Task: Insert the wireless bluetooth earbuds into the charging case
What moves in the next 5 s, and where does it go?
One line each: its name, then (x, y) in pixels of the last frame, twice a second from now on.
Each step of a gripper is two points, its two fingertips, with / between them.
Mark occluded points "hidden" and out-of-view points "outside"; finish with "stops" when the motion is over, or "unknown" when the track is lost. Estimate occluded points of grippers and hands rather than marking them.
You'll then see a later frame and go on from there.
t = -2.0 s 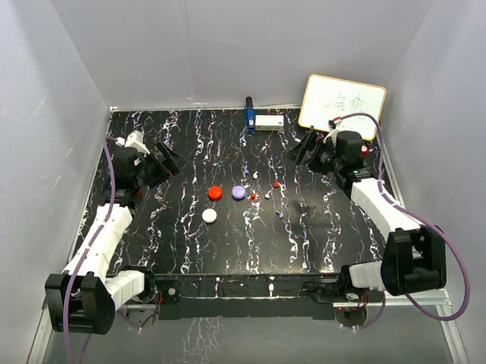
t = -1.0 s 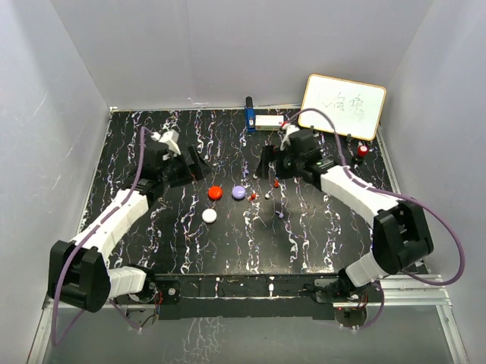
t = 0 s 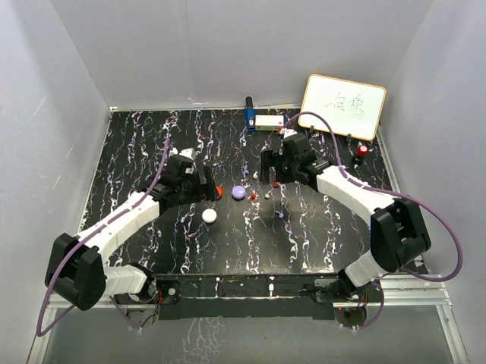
robot's left gripper: (194, 198)/(217, 194) (194, 215)/(218, 212) (197, 200)/(222, 198) (198, 194)/(221, 192) (183, 178)/(206, 171) (172, 191)/(192, 179) (170, 190)/(187, 176) (170, 195)/(187, 181) (164, 194)/(180, 179) (161, 197)/(177, 181) (162, 199)/(178, 183)
robot's right gripper: (260, 178)/(285, 176) (258, 180)/(283, 178) (258, 180)/(283, 178) (258, 180)/(283, 178) (231, 187)/(254, 178) (217, 197)/(237, 184) (211, 197)/(230, 183) (206, 205)/(225, 191) (196, 217)/(216, 202) (198, 219)/(217, 205) (200, 220)/(217, 210)

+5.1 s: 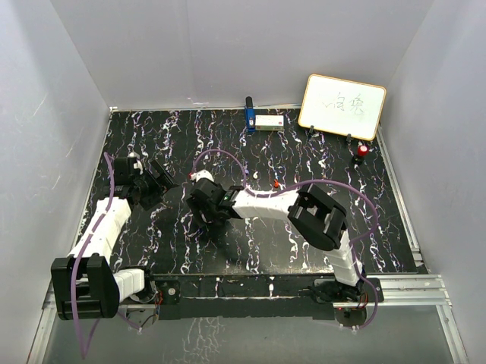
white charging case: (209, 216) hidden hidden hidden hidden (216, 205) (216, 205) (216, 205) (216, 205) (216, 204) (215, 196)
robot's left gripper: (162, 199)/(178, 184) (162, 200)/(178, 185) (166, 201)/(181, 186) (181, 197)/(192, 185) (201, 196)/(208, 189) (209, 199)/(215, 194) (214, 199)/(219, 195) (215, 199)/(218, 196) (216, 200)/(219, 197) (217, 199)/(219, 197) (216, 195)/(218, 193)
robot's right gripper: (200, 221)/(217, 211) (204, 219)/(217, 213) (208, 219)/(218, 210) (221, 213)/(228, 202) (217, 210)/(222, 199) (215, 209)/(220, 197) (215, 209)/(220, 197) (215, 209)/(219, 197) (215, 209)/(219, 197) (215, 209)/(219, 197) (216, 204)/(225, 186)

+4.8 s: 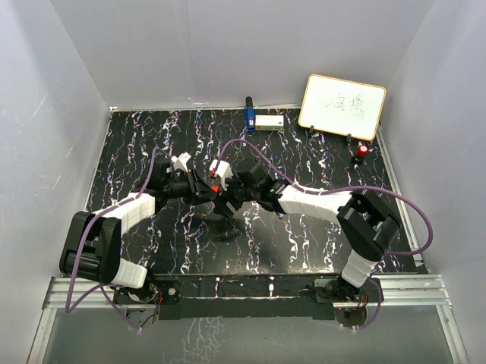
white charging case: (216, 202) (215, 184) (215, 170) (215, 165) (215, 165) (214, 167) (214, 168) (206, 166) (203, 167) stops
robot's left gripper: (217, 197)/(219, 195) (213, 183)/(215, 180) (212, 165)/(213, 163) (212, 163)/(212, 161) (212, 163)/(212, 161) (211, 164)/(211, 162) (212, 164)/(212, 162) (203, 162)/(204, 159) (199, 164)/(199, 161) stops
robot's right gripper: (214, 210)/(222, 193) (228, 180)/(248, 166) (221, 169)/(242, 165) (221, 169)/(241, 169) (220, 168)/(240, 168) (220, 169)/(240, 170) (225, 172)/(246, 173) (245, 170)/(269, 167) (255, 179)/(273, 175) (256, 178)/(266, 175) (253, 177)/(262, 174)

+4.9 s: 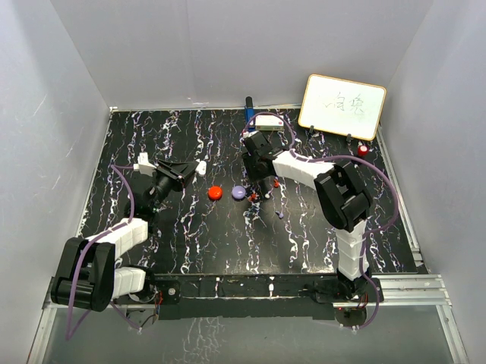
white charging case: (200, 168) (200, 171) (199, 172) (199, 172) (199, 172) (198, 171) (200, 171) (201, 168) (205, 163) (212, 159) (217, 156)
white earbud: hidden hidden hidden hidden hidden hidden (248, 163) (245, 163) (242, 160) (239, 156) (233, 157)
robot's left gripper: (197, 165)/(197, 162) (196, 167)/(196, 164) (195, 168)/(196, 165) (195, 168)/(195, 165) (195, 168)/(195, 165) (194, 167)/(195, 164) (196, 168)/(196, 165) (196, 164)/(196, 161) (198, 162)/(198, 159) (207, 155)/(207, 152) (213, 152)/(213, 149)
robot's right gripper: (253, 178)/(263, 174) (253, 178)/(260, 175) (252, 178)/(259, 176) (253, 177)/(258, 175) (253, 175)/(257, 174) (253, 169)/(257, 168) (251, 155)/(254, 156) (244, 158)/(246, 160) (242, 159)/(243, 161) (238, 152)/(239, 155) (233, 153)/(234, 156)

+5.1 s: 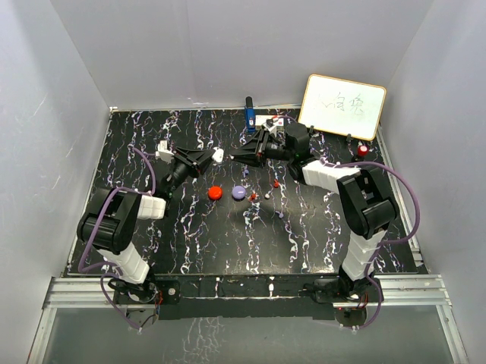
white charging case: (218, 155) (222, 157) (223, 158) (223, 158) (223, 160) (223, 160) (223, 160) (224, 162) (225, 164) stops
robot's left gripper: (215, 152)/(215, 150) (219, 154)/(218, 151) (220, 154)/(220, 152) (220, 154)/(220, 152) (220, 156)/(219, 153) (220, 156)/(219, 154) (220, 156)/(219, 154) (220, 157)/(220, 154) (221, 158)/(220, 155) (223, 164)/(223, 161) (224, 164)/(224, 161)

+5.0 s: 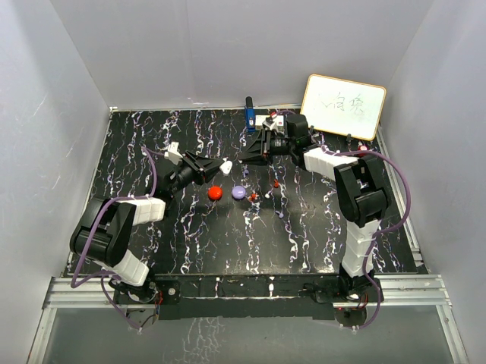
white charging case: (226, 168) (228, 167) (229, 168) (230, 164) (231, 162) stops
robot's left gripper: (224, 164)/(224, 161) (226, 163)/(226, 160) (227, 164)/(227, 161) (228, 161)/(229, 158) (229, 157)/(229, 154) stops

